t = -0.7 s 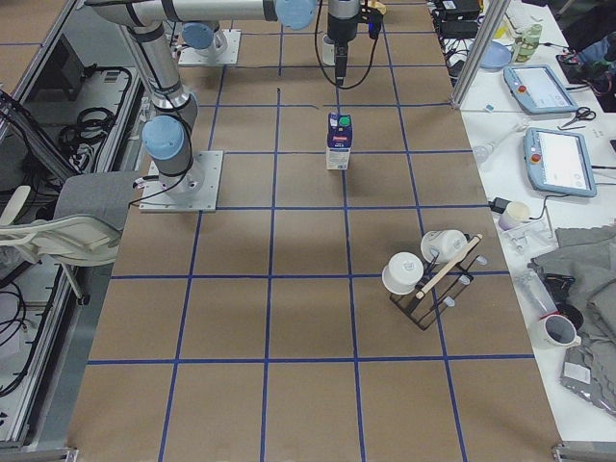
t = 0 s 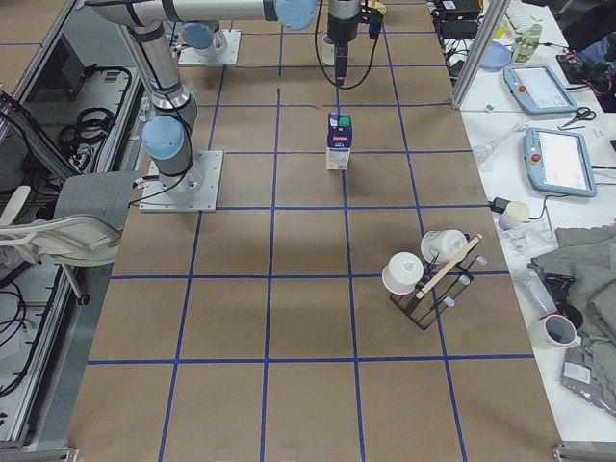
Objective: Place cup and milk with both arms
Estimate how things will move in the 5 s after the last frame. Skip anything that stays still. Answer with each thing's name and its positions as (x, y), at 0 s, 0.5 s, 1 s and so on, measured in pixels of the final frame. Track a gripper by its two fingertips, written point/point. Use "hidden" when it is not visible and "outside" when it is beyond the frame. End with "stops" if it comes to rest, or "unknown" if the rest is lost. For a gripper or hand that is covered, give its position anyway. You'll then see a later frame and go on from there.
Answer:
robot's left gripper: outside outside outside outside outside (329, 10)/(331, 22) (327, 24)/(329, 35) (327, 35)/(328, 41) (332, 36)/(332, 36) (334, 52)/(335, 53) (330, 72)/(331, 72)
robot's right gripper: (339, 66)/(339, 85) (340, 66)/(340, 85) (340, 66)/(340, 85) (341, 66)/(341, 85) (342, 68)/(342, 87) (349, 88)/(350, 107) (351, 103)/(352, 122) (346, 114)/(348, 133) (341, 119)/(342, 138) (340, 123)/(341, 138) (340, 125)/(341, 136)

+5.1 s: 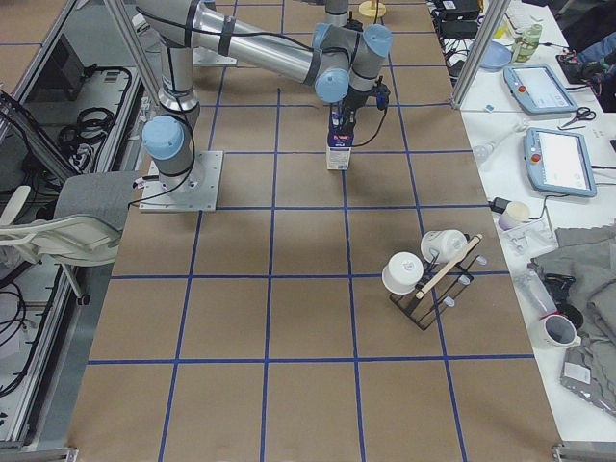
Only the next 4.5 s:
blue and white milk carton: (339, 142) (341, 131) (342, 120) (337, 106) (336, 101) stops
robot's left gripper: (330, 75)/(330, 76) (330, 75)/(331, 79) (337, 38)/(341, 51) (340, 1)/(344, 13) outside stops
robot's right gripper: (341, 124)/(342, 135) (345, 118)/(346, 129) (341, 100)/(342, 111) (335, 87)/(334, 97) (338, 82)/(336, 91) (339, 80)/(338, 90) (341, 72)/(339, 88) (338, 42)/(336, 60) (336, 44)/(337, 61) (345, 60)/(346, 79)

